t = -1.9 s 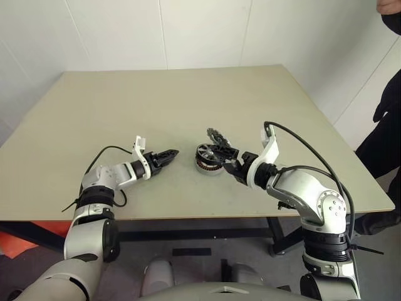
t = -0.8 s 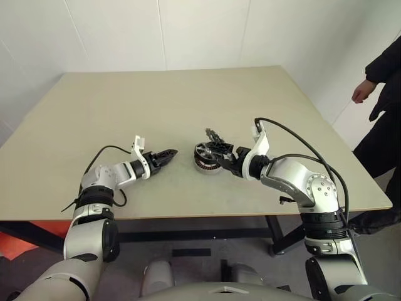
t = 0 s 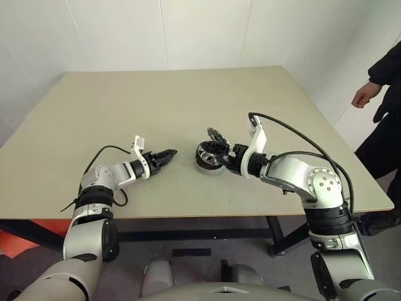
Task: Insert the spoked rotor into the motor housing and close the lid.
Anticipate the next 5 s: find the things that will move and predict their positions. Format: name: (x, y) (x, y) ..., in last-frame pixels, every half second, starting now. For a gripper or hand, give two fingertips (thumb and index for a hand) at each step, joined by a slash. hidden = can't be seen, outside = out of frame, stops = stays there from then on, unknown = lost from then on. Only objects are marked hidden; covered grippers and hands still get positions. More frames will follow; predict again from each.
right gripper: (200, 145)/(207, 156) (199, 147)/(205, 155) (197, 149)/(204, 154) (202, 150)/(207, 154) (209, 154)/(212, 156) (214, 157)/(216, 156) (215, 160)/(216, 155) (216, 161)/(216, 155) (216, 159)/(216, 154) (215, 157)/(217, 155) (215, 155)/(218, 156)
human hand: (352, 104)/(359, 107) (355, 105)/(361, 109) (356, 105)/(362, 111) (355, 105)/(362, 111) (354, 106)/(361, 112) (354, 106)/(361, 112) (356, 107)/(362, 114) (355, 108)/(362, 114) (353, 108)/(359, 114) stops

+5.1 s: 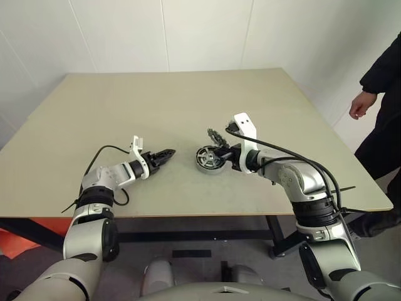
gray motor lid: (219, 140) (219, 140) (219, 140) (219, 140) (210, 154) stops
left gripper: (175, 150)/(174, 152) (176, 150)/(174, 152) (176, 150)/(175, 152) (176, 150)/(175, 152) (175, 150)/(174, 152) (174, 150)/(173, 153) (176, 149)/(174, 151) (180, 153)/(179, 154) (185, 148)/(179, 145) stops
right gripper: (213, 151)/(217, 154) (217, 155)/(221, 153) (222, 150)/(227, 147) (224, 138)/(229, 136) (207, 151)/(212, 149) (205, 154)/(211, 149) (205, 149)/(212, 144) (198, 159)/(214, 144) (199, 159)/(214, 145) (201, 158)/(215, 145) (202, 159)/(216, 145)
human hand: (350, 114)/(357, 119) (357, 128)/(364, 132) outside outside outside outside outside outside outside outside outside

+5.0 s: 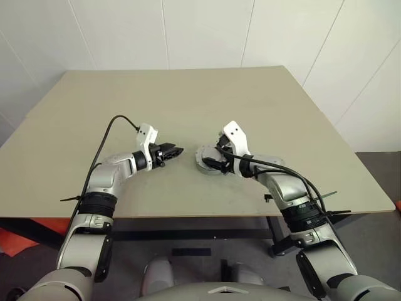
left gripper: (184, 149)/(176, 145) (185, 151)/(177, 147) (185, 151)/(177, 147) (185, 152)/(178, 147) (185, 152)/(178, 147) (200, 147)/(195, 147) (206, 152)/(202, 152) (206, 156)/(203, 157) stops
right gripper: (202, 159)/(216, 145) (202, 160)/(216, 145) (201, 159)/(215, 145) (201, 159)/(214, 145) (205, 161)/(218, 147) (205, 161)/(218, 147) (207, 161)/(220, 147) (207, 162)/(221, 147) (209, 164)/(224, 147) (218, 150)/(234, 144) (220, 155)/(228, 158)

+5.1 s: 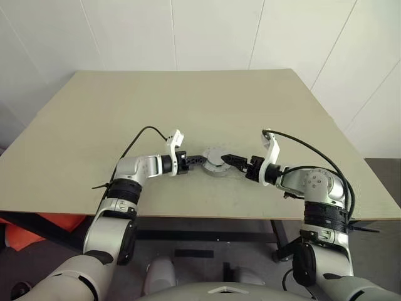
round gray motor housing: (217, 163) (215, 162) (214, 161) (212, 160) (211, 155) (206, 139) (198, 125) (193, 125) (189, 129) stops
gray motor lid: (217, 159) (214, 157) (213, 157) (212, 155) (211, 151) (206, 135) (198, 121) (192, 122) (189, 124) stops
left gripper: (207, 159)/(205, 159) (205, 159)/(203, 159) (203, 158)/(201, 159) (201, 157)/(199, 157) (196, 151)/(195, 153) (180, 143)/(178, 146) (169, 136)/(168, 144) (169, 127)/(170, 143) (178, 123)/(180, 141) (184, 120)/(184, 138) (186, 121)/(183, 136)
right gripper: (221, 157)/(226, 161) (212, 151)/(219, 164) (212, 152)/(218, 163) (212, 150)/(217, 162) (211, 145)/(216, 157) (208, 128)/(212, 141) (202, 114)/(206, 127) (196, 114)/(200, 128) (192, 117)/(197, 131) (189, 119)/(195, 132) (189, 118)/(195, 133)

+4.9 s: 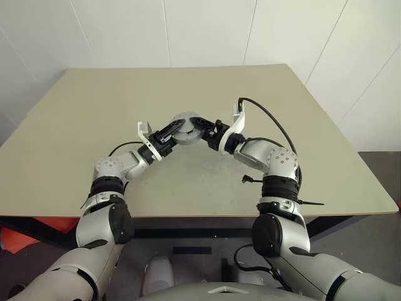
round gray motor housing: (187, 130) (189, 132) (168, 134) (148, 137) (140, 139) (139, 141) (139, 141) hidden (139, 141) stops
gray motor lid: (187, 126) (189, 128) (168, 131) (148, 134) (140, 136) (139, 138) (139, 138) hidden (139, 138) stops
left gripper: (185, 120)/(183, 135) (186, 122)/(184, 137) (166, 125)/(164, 139) (147, 127)/(145, 141) (138, 127)/(138, 143) (141, 122)/(136, 136) (153, 119)/(140, 123) (180, 135)/(165, 127) (195, 159)/(182, 144) (204, 162)/(190, 147) (204, 159)/(190, 144)
right gripper: (189, 119)/(195, 132) (188, 117)/(195, 137) (195, 119)/(201, 133) (201, 121)/(207, 130) (202, 122)/(208, 129) (206, 124)/(216, 127) (213, 127)/(230, 123) (228, 136)/(246, 127) (229, 156)/(245, 144) (230, 152)/(246, 139) (231, 151)/(247, 138)

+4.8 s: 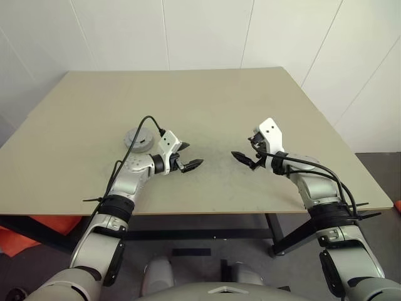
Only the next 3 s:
human hand: outside outside outside outside outside (251, 83)/(238, 87) (336, 63)/(321, 78)

